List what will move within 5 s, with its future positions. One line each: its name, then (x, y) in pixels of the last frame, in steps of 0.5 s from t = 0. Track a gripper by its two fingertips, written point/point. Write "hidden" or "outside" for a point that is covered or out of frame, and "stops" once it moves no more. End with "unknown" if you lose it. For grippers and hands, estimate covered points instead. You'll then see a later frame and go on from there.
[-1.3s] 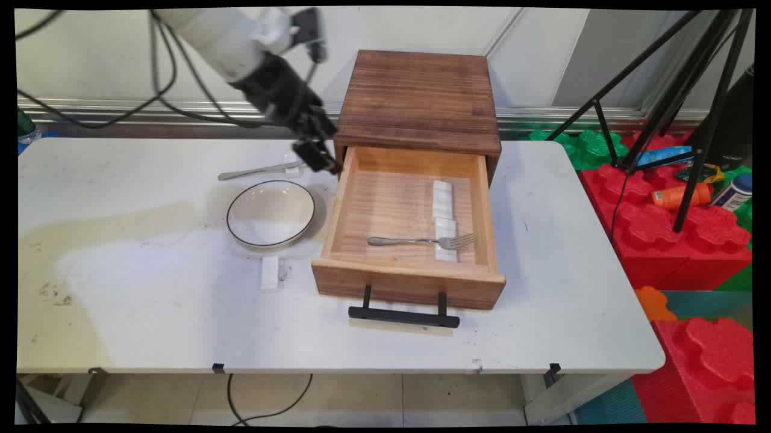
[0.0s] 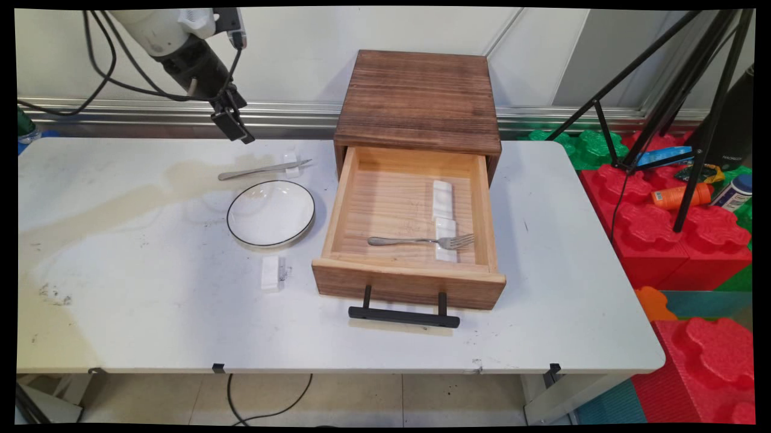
silver table knife: (264, 168) (264, 168) (264, 168) (264, 168) (264, 168) (264, 168) (264, 168) (263, 164) (257, 144) (256, 113) (275, 87)
black robot gripper: (249, 142)/(235, 138) (248, 147)/(236, 142) (249, 155)/(240, 148) (257, 165)/(248, 158) (262, 170)/(254, 162) (264, 173)/(257, 165) (265, 173)/(260, 167) (265, 168)/(261, 163) (261, 147)/(256, 142) (261, 115)/(256, 110) (279, 90)/(274, 85)

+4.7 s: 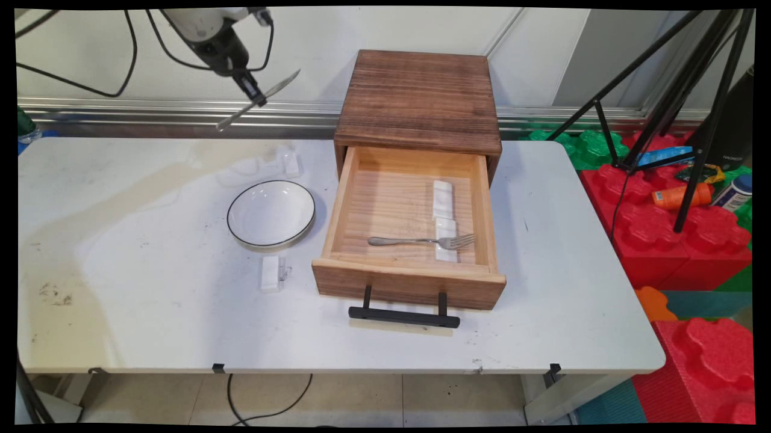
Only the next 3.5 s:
silver table knife: (258, 101) (284, 80) (330, 78) (373, 99) (408, 133) (420, 163) (425, 181) (418, 189)
black robot gripper: (263, 103)/(258, 99) (287, 83)/(283, 78) (333, 82)/(328, 77) (374, 105)/(371, 98) (408, 139)/(404, 132) (419, 169)/(415, 162) (423, 187)/(420, 180) (417, 195)/(415, 188)

